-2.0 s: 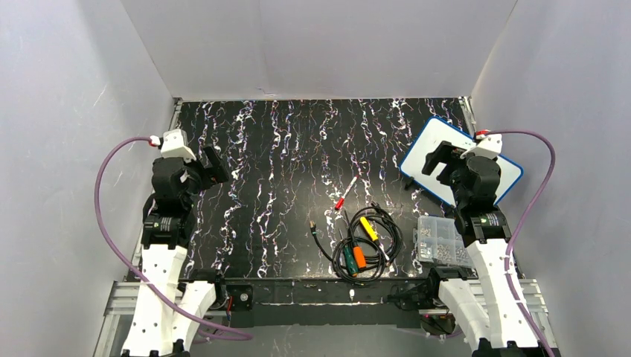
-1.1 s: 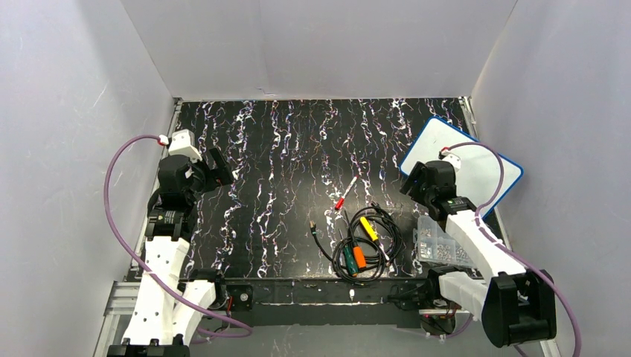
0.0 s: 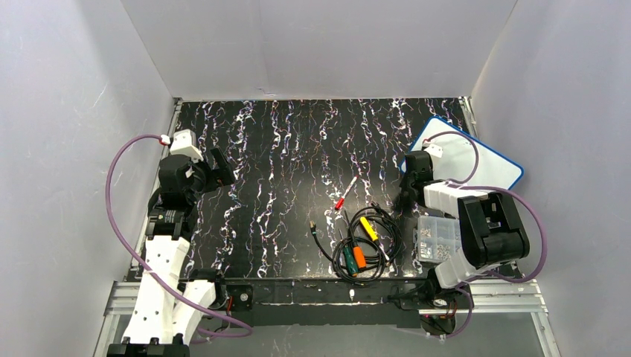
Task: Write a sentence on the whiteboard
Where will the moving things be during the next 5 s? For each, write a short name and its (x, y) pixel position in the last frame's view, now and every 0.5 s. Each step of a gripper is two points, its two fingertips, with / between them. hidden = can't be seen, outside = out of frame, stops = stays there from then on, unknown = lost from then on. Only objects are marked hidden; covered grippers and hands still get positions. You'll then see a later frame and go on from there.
blue-framed whiteboard: (460, 166) (448, 157) (427, 156) stops
white marker pen: (348, 190) (348, 190) (348, 190) (348, 190) (347, 190) (344, 191) (334, 194) (333, 190) (334, 196) (335, 196) (337, 188)
red marker cap: (339, 204) (339, 204) (339, 204) (339, 204) hidden hidden hidden (315, 205) (316, 212) (317, 209) (319, 199)
robot's left gripper: (201, 172)/(232, 164) (203, 172)/(233, 164) (212, 172)/(242, 167) (295, 193)/(318, 199) (330, 197)/(344, 203) (334, 199)/(339, 202) (319, 202)/(321, 203) (310, 210)/(311, 212) (314, 212)/(315, 214) (316, 210)/(317, 212) (309, 198)/(328, 211)
robot's right gripper: (408, 180)/(413, 182) (399, 181)/(403, 182) (382, 187)/(392, 188) (383, 181)/(410, 185) (402, 178)/(431, 185) (403, 180)/(433, 187) (381, 188)/(407, 189) (347, 182)/(359, 175) (337, 191)/(345, 184) (330, 188)/(333, 185) (338, 175)/(338, 175)

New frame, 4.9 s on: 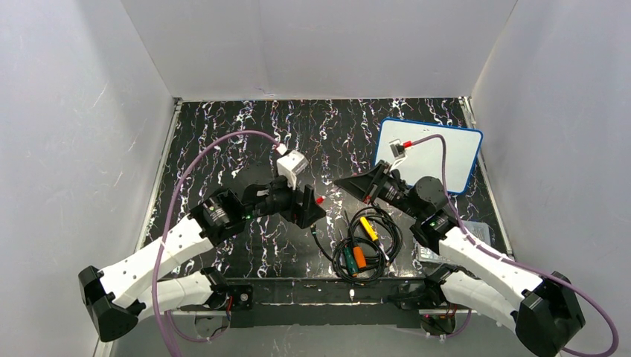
white marker pen: (337, 189) (338, 177) (343, 175) (345, 180) (386, 161) (376, 168) (369, 174) (361, 178) (342, 182) (337, 188) (337, 205)
red marker cap: (318, 201) (320, 184) (326, 181) (326, 186) (305, 178) hidden hidden (301, 213) (301, 213) (301, 213) hidden
robot's left gripper: (309, 199)/(326, 212) (318, 188)/(331, 193) (329, 181)/(333, 183) (329, 186)/(329, 186) (308, 177)/(309, 178) (289, 190)/(291, 190) (283, 201)/(297, 201) (279, 181)/(303, 182) (323, 194)/(335, 212) (326, 203)/(331, 211) (320, 222)/(321, 224)
robot's right gripper: (336, 179)/(336, 178) (345, 164)/(345, 164) (350, 162)/(350, 161) (352, 167)/(352, 167) (405, 154)/(405, 154) (384, 160)/(385, 160) (380, 166)/(382, 166) (365, 170)/(367, 170) (336, 179)/(338, 179) (332, 183)/(333, 183) (335, 197)/(348, 191)

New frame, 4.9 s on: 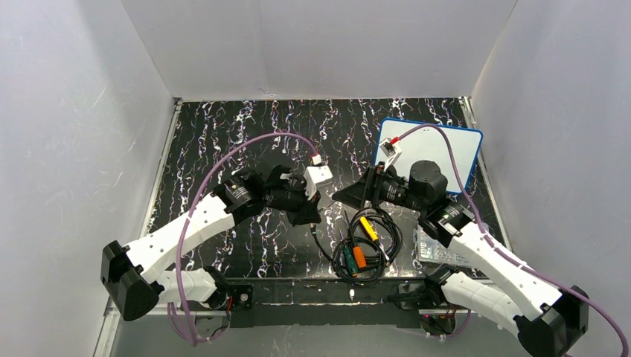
blue-framed whiteboard: (427, 156) (427, 156) (427, 156) (427, 156) (427, 156) (427, 156) (427, 156) (427, 156) (426, 156) (415, 152) (404, 149)
white marker pen: (335, 200) (343, 226) (350, 252) (355, 265) (354, 254) (382, 198) (411, 161) (410, 158) (402, 156) stops
robot's left gripper: (321, 218)/(322, 220) (319, 250)/(319, 253) (325, 261)/(325, 264) (330, 270)/(330, 272) (334, 240)/(336, 269) (326, 184)/(347, 204) (353, 171)/(371, 179) (365, 160)/(376, 166) (376, 161)/(381, 164) (375, 169)/(376, 170) (366, 179)/(366, 180)
robot's right gripper: (333, 194)/(344, 189) (340, 229)/(348, 224) (343, 254)/(346, 255) (344, 268)/(345, 268) (342, 263)/(342, 263) (370, 198)/(371, 198) (408, 173)/(408, 173) (413, 165)/(414, 165) (401, 165)/(402, 165) stops

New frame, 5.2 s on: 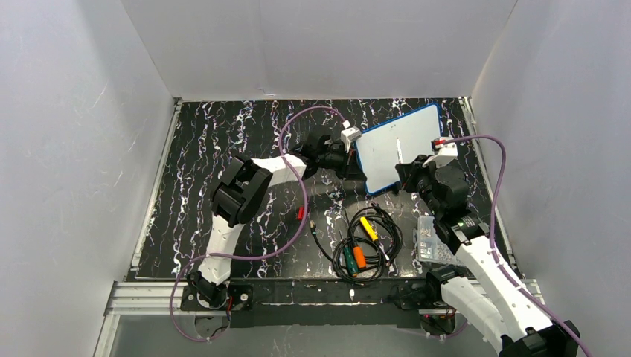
blue-framed whiteboard: (400, 148) (409, 147) (411, 147) (408, 146) (408, 146) (408, 146) (408, 146) (407, 143) (405, 137) (404, 134) (405, 131)
white marker pen: (400, 156) (403, 155) (405, 155) (410, 155) (421, 150) (455, 136) stops
robot's left gripper: (366, 179)/(367, 180) (379, 178)/(380, 179) (373, 177)/(380, 183) (365, 178)/(378, 187) (354, 167)/(371, 178) (393, 180)/(413, 189) (398, 190)/(420, 196) (401, 190)/(423, 197) (389, 183)/(408, 190) (378, 175)/(390, 178) (376, 167)/(387, 169)
robot's right gripper: (400, 165)/(400, 165) (402, 164)/(403, 164) (405, 164)/(406, 164) (409, 165)/(410, 165) (419, 161)/(420, 161) (451, 146)/(452, 146) (458, 145)/(459, 145) (457, 145)/(458, 145) stops

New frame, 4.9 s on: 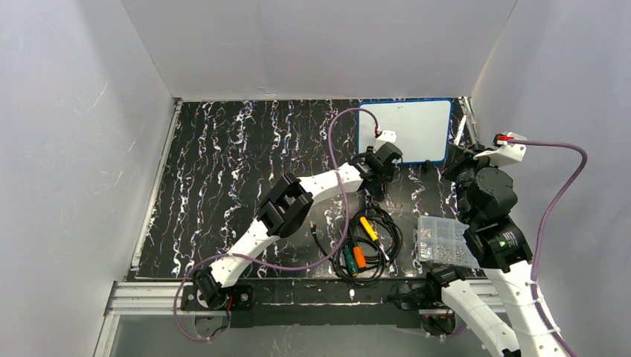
blue-framed whiteboard: (404, 131) (409, 133) (402, 142) (380, 157) (370, 172) (367, 173) (366, 174) (366, 174) (366, 174) (372, 175) (375, 176)
white marker pen: (459, 134) (457, 134) (453, 136) (447, 137) (435, 139) (423, 145) (400, 157) (386, 165) stops
robot's left gripper: (374, 168)/(386, 170) (376, 163)/(381, 164) (365, 168)/(369, 168) (348, 186)/(352, 187) (339, 206)/(343, 206) (322, 212)/(340, 213) (305, 190)/(332, 194) (310, 175)/(333, 181) (317, 176)/(337, 183) (326, 177)/(346, 186) (325, 179)/(346, 189)
robot's right gripper: (453, 145)/(454, 145) (452, 146)/(452, 146) (448, 147)/(448, 148) (443, 148)/(444, 148) (432, 149)/(433, 149) (422, 156)/(423, 156) (395, 168)/(396, 168) (389, 176)/(390, 175) stops

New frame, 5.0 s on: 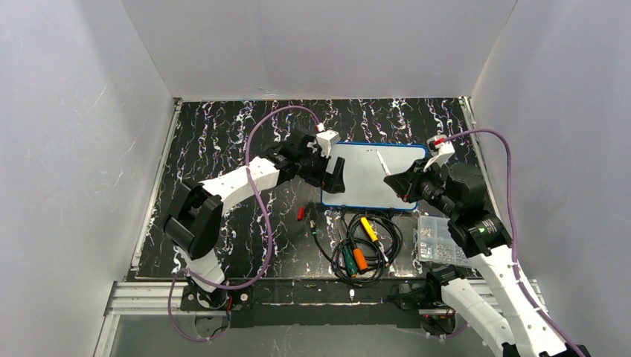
white marker pen: (385, 166) (376, 170) (352, 182) (355, 183) (355, 188) (352, 185) (344, 174) (339, 172) stops
robot's left gripper: (324, 179)/(344, 189) (305, 155)/(322, 164) (301, 151)/(314, 157) (315, 170)/(325, 177) (321, 174)/(330, 180) (326, 174)/(331, 177) (327, 179)/(328, 180) stops
robot's right gripper: (387, 177)/(388, 177) (383, 178)/(383, 178) (352, 191)/(352, 191) (358, 191)/(359, 191) (358, 197)/(359, 197) (355, 196)/(356, 196) (346, 183)/(347, 183) stops

